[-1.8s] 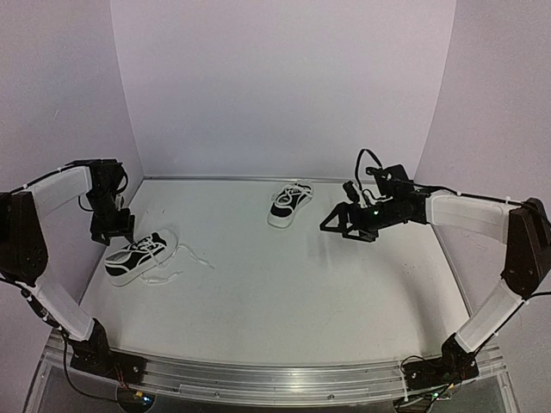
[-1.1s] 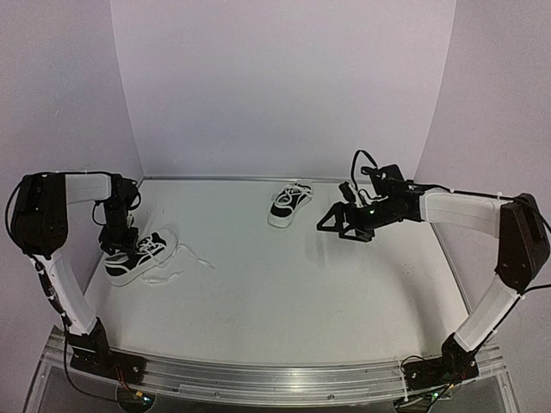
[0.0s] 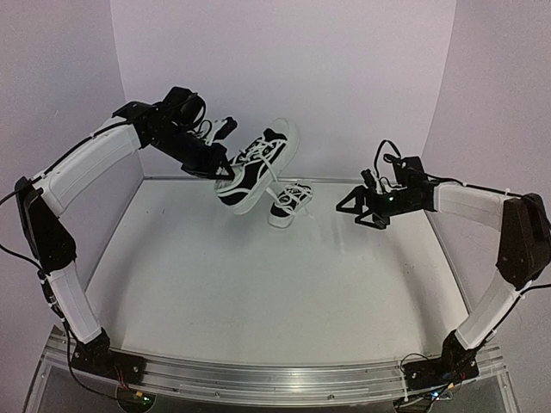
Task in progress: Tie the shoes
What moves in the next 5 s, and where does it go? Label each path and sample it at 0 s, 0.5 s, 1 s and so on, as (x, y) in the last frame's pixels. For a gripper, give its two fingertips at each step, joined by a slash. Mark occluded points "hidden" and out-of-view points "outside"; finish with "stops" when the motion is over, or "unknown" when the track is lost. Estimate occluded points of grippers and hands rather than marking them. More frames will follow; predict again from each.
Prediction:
black sneaker with white laces: (258, 168) (258, 166) (267, 151) (272, 140) (273, 138) (275, 132) (277, 119) (278, 109) (278, 112) (279, 114) (278, 105)
left gripper: (232, 179)/(233, 176) (236, 180)/(238, 176) (246, 165)/(248, 161) (251, 153)/(253, 150) (253, 150)/(255, 146) (256, 143)/(257, 140) (258, 131)/(259, 127) (258, 122)/(259, 119) (259, 124)/(260, 121) (260, 125)/(261, 121) (260, 116)/(261, 113)
right gripper: (337, 208)/(355, 221) (320, 199)/(330, 206) (301, 183)/(303, 187) (296, 168)/(297, 171) (295, 174)/(296, 178) (298, 178)/(299, 181) (290, 194)/(291, 197) (284, 198)/(290, 204) (297, 153)/(313, 177) (298, 146)/(312, 170) (284, 169)/(293, 183)

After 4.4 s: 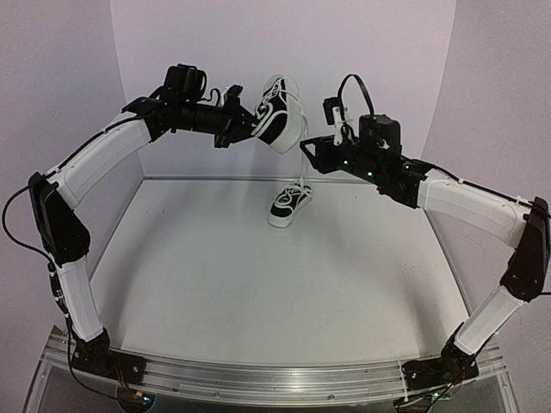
black sneaker with white laces: (279, 115) (279, 106) (278, 96) (261, 109) (260, 108) (210, 117) (247, 213) (281, 272) (303, 276) (302, 276) (299, 276)
left gripper: (260, 126)/(261, 122) (260, 117)/(261, 114) (260, 109)/(261, 106) (242, 120)/(243, 116) (240, 119)/(240, 115) (194, 129)/(195, 125) (228, 223)/(230, 220) (264, 279)/(265, 275) (285, 276)/(292, 271) (235, 256)/(238, 253) (231, 275)/(235, 272)
right gripper: (300, 143)/(314, 168) (286, 166)/(295, 181) (272, 189)/(276, 194) (295, 161)/(314, 186) (282, 167)/(301, 187) (253, 173)/(257, 179) (300, 201)/(302, 204) (339, 230)/(341, 234) (348, 239)/(350, 242) (337, 254)/(339, 258) (318, 249)/(319, 252)

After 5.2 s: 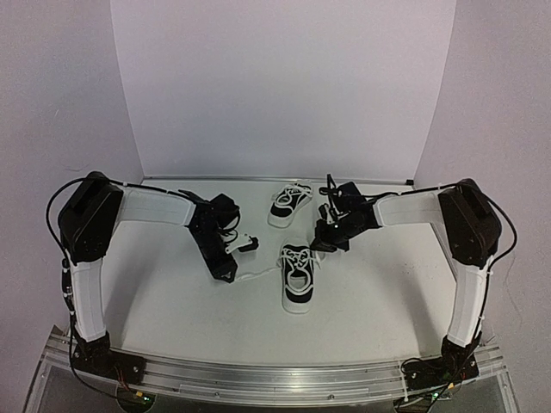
left gripper: (230, 282)/(233, 280) (230, 277)/(232, 275) (227, 250)/(229, 248) (220, 260)/(221, 258) (210, 281)/(212, 278) (217, 283)/(218, 281) (216, 282)/(218, 280) (212, 283)/(213, 280) (234, 266)/(236, 263) (242, 240)/(244, 237) (254, 232)/(255, 230)
right gripper: (310, 247)/(312, 250) (325, 229)/(326, 231) (324, 202)/(325, 205) (259, 217)/(260, 220) (222, 250)/(228, 254) (231, 228)/(251, 236) (219, 242)/(245, 247) (229, 248)/(258, 245) (290, 237)/(303, 238) (283, 250)/(296, 250) (287, 255)/(294, 254)

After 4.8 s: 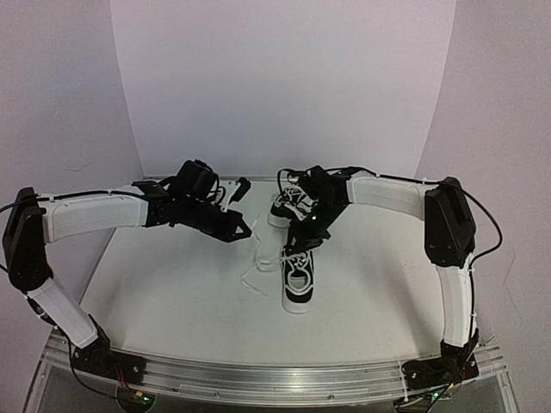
left gripper: (250, 235)/(251, 232) (262, 227)/(264, 224) (272, 229)/(274, 226) (287, 236)/(288, 234) (289, 256)/(291, 253) (292, 263)/(294, 260) (297, 262)/(298, 260) stops
right gripper: (286, 255)/(294, 253) (289, 256)/(294, 255) (292, 256)/(297, 255) (293, 249)/(298, 249) (296, 246)/(300, 246) (295, 245)/(300, 246) (297, 248)/(302, 249) (301, 254)/(308, 257) (307, 259)/(314, 264) (310, 261)/(316, 260) (313, 262)/(319, 256)

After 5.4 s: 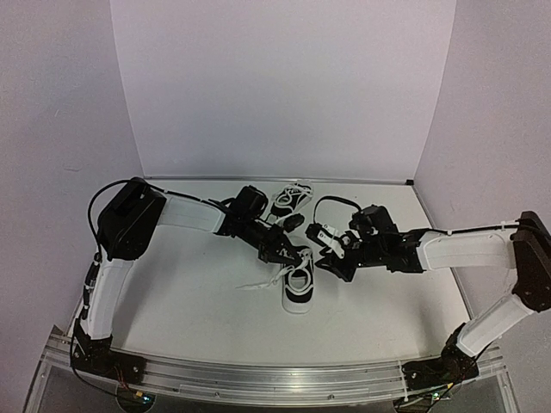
left gripper: (300, 263)/(302, 261) (300, 264)/(302, 261) (300, 264)/(301, 261) (299, 263)/(301, 260) (288, 256)/(291, 251) (264, 246)/(269, 240) (257, 248)/(263, 243) (255, 252)/(262, 248) (254, 255)/(260, 251) (250, 270)/(254, 266) (259, 286)/(263, 283)
right gripper: (315, 263)/(320, 253) (309, 264)/(312, 255) (305, 259)/(308, 254) (304, 257)/(306, 255) (307, 251)/(313, 255) (312, 253)/(320, 251) (307, 265)/(311, 257) (298, 274)/(301, 269) (302, 271)/(304, 269) (305, 263)/(307, 262) (308, 265)/(309, 263)

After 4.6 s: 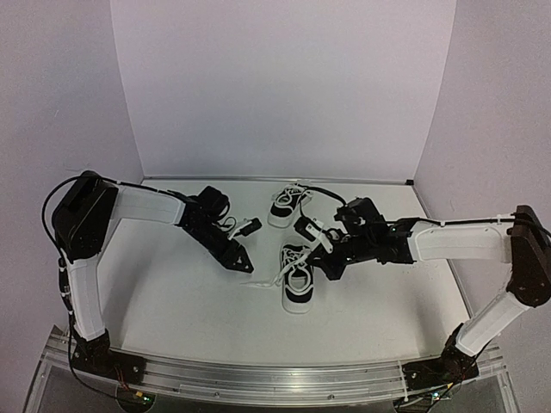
left gripper: (250, 273)/(253, 269) (261, 289)/(265, 286) (262, 283)/(265, 281) (234, 263)/(237, 261) (215, 257)/(218, 256) (204, 268)/(207, 266) (201, 272)/(204, 270) (214, 274)/(217, 271) (215, 246)/(227, 241) (226, 238)/(245, 228) (253, 264)/(261, 261)
right gripper: (306, 262)/(307, 260) (308, 266)/(310, 264) (317, 265)/(319, 263) (351, 266)/(352, 263) (389, 270)/(391, 268) (391, 279)/(392, 278) (393, 273)/(395, 273) (379, 273)/(390, 275) (358, 241)/(370, 244) (344, 189)/(360, 198) (330, 197)/(350, 203)

